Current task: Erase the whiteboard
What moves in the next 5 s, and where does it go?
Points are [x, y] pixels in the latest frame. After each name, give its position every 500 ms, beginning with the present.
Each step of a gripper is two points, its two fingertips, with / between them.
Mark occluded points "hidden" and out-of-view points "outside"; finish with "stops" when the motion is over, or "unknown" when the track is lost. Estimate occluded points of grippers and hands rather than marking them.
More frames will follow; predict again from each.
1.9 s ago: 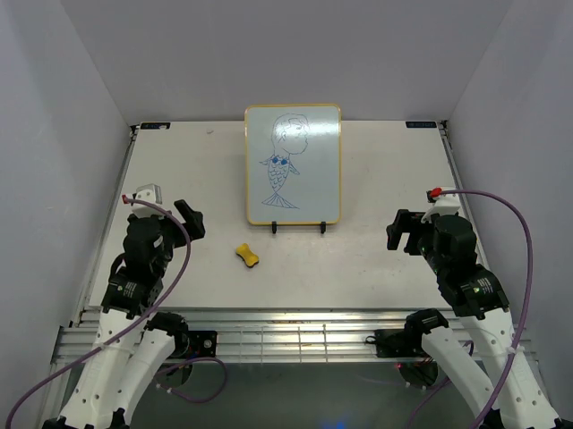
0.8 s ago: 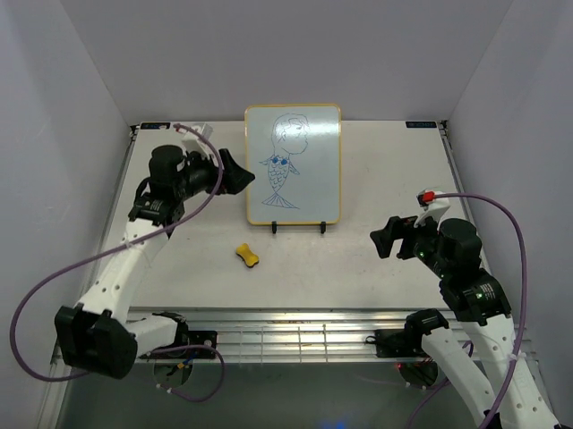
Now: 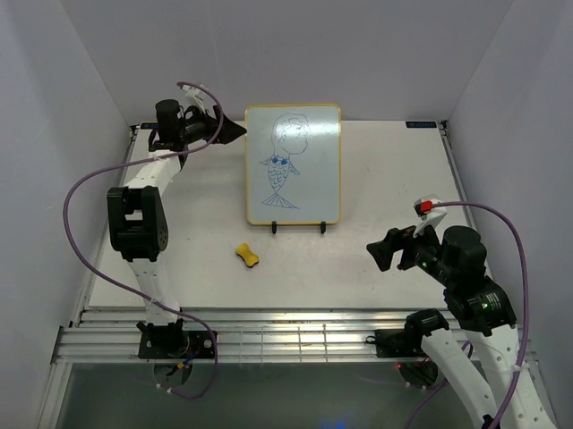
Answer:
yellow-framed whiteboard: [293, 164] [293, 164] [293, 164] [293, 164] [294, 164] [295, 164] [286, 152] [276, 139] [228, 138] [185, 144] [173, 155]
robot's left gripper: [230, 128]/[245, 130] [245, 133]/[250, 133] [267, 138]/[268, 138] [263, 138]/[264, 138] [266, 140]/[266, 139] [266, 138]/[266, 138] [262, 129]/[262, 129] [250, 117]/[250, 117] [187, 117]/[187, 117] [136, 139]/[136, 138] [127, 160]/[127, 159]
robot's right gripper: [368, 244]/[394, 235] [364, 244]/[389, 232] [363, 245]/[387, 233] [361, 244]/[384, 231] [360, 244]/[383, 232] [360, 244]/[384, 232] [360, 243]/[383, 231] [358, 241]/[382, 229] [299, 265]/[317, 248] [247, 247]/[268, 228] [241, 263]/[258, 247]

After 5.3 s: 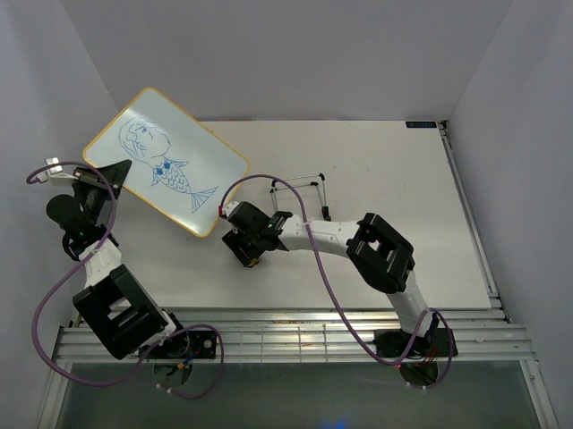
yellow-framed whiteboard: [166, 162] [164, 163] [182, 155] [234, 172] [278, 229] [288, 272] [287, 284] [286, 292] stops
yellow bone-shaped eraser: [247, 256] [248, 255] [283, 244] [331, 230] [330, 235] [299, 249] [280, 257] [272, 262] [269, 263] [267, 264] [270, 256]
robot's left gripper: [127, 160]/[127, 160] [126, 161]/[126, 161] [129, 162]/[129, 162] [203, 145]/[203, 145] [253, 211]/[254, 211] [256, 237]/[256, 236] [255, 248]/[255, 248] [254, 257]/[255, 257] stops
robot's right gripper: [241, 259]/[255, 246] [244, 256]/[251, 250] [265, 260]/[272, 253] [330, 229]/[340, 224] [341, 235]/[351, 230] [295, 250]/[302, 243] [275, 261]/[281, 254] [267, 264]/[273, 258] [266, 266]/[272, 260] [261, 271]/[266, 264] [266, 251]/[271, 246]

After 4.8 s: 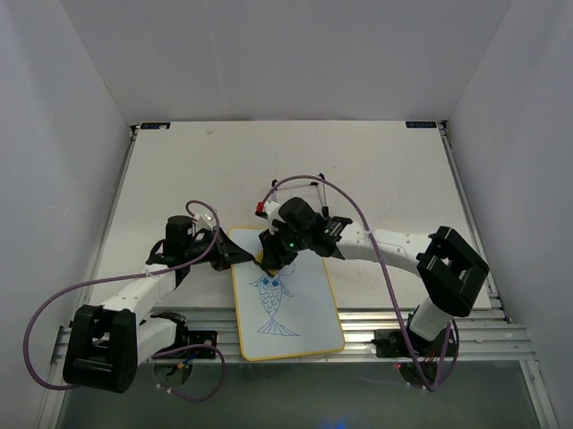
yellow bone-shaped eraser: [266, 264] [279, 241] [265, 245] [267, 245] [290, 241] [278, 256] [304, 257] [301, 263] [269, 275] [291, 263] [271, 261]
robot's right gripper: [263, 264]/[268, 259] [275, 241]/[281, 237] [255, 249]/[261, 243] [263, 247]/[269, 242] [288, 241]/[294, 238] [265, 262]/[271, 257] [302, 258]/[308, 256] [295, 264]/[301, 260] [263, 277]/[269, 273] [288, 264]/[295, 260] [266, 262]/[272, 257]

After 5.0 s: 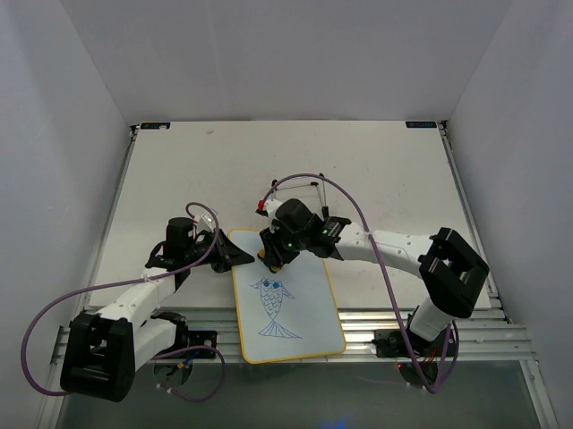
yellow bone-shaped eraser: [269, 261] [262, 279] [254, 291] [282, 279] [275, 286] [260, 299] [290, 295] [302, 295] [263, 320] [261, 319] [279, 314]
robot's right gripper: [265, 262]/[271, 257] [259, 281]/[265, 274] [248, 298]/[252, 290] [281, 280]/[287, 275] [269, 288]/[275, 282] [247, 302]/[254, 296] [290, 295]/[297, 292] [299, 296]/[305, 293] [257, 324]/[262, 316] [254, 320]/[260, 313] [282, 314]/[288, 308]

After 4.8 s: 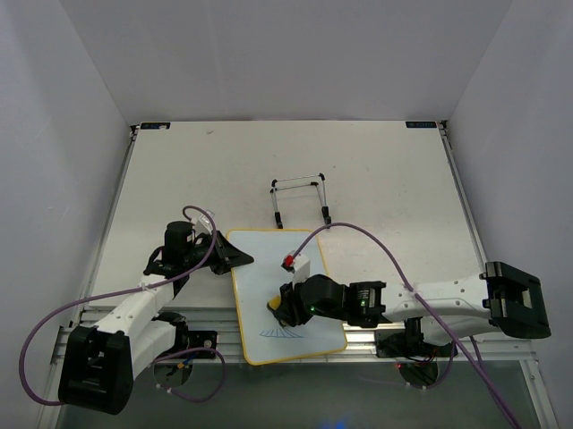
yellow bone-shaped eraser: [280, 310] [276, 322] [263, 330] [297, 330] [302, 328] [257, 334] [248, 322] [256, 294] [290, 284] [310, 276] [351, 264]
robot's right gripper: [276, 313]/[283, 307] [271, 325]/[277, 317] [258, 334]/[263, 325] [294, 333]/[300, 327] [297, 328]/[305, 324] [248, 335]/[254, 327] [240, 321]/[247, 313] [255, 290]/[261, 284] [283, 288]/[289, 285] [295, 274]/[302, 272] [347, 268]/[355, 268]

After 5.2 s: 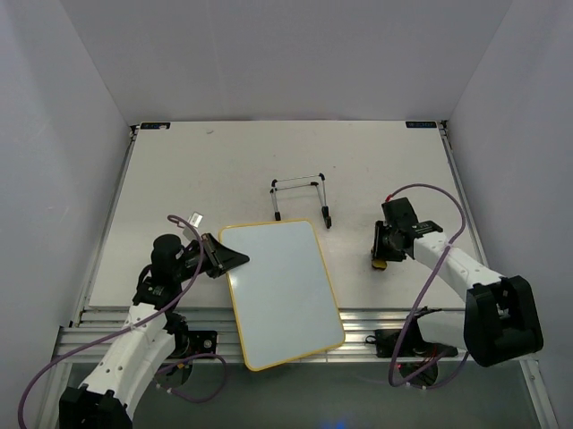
yellow-framed whiteboard: [281, 293] [284, 279] [290, 252] [299, 212] [302, 173] [299, 162] [295, 162] [290, 163] stops
robot's left gripper: [248, 257]/[248, 257] [250, 245]/[251, 244] [254, 224]/[254, 223] [267, 177]/[267, 176] [274, 145]/[274, 144] [269, 132]/[269, 132] [268, 130]/[268, 130] [260, 140]/[260, 140] [261, 142]/[261, 142] [262, 148]/[263, 148] [259, 157]/[264, 157]
robot's right gripper: [373, 257]/[382, 258] [376, 256]/[393, 258] [373, 244]/[400, 250] [378, 227]/[406, 232] [376, 229]/[403, 231] stops

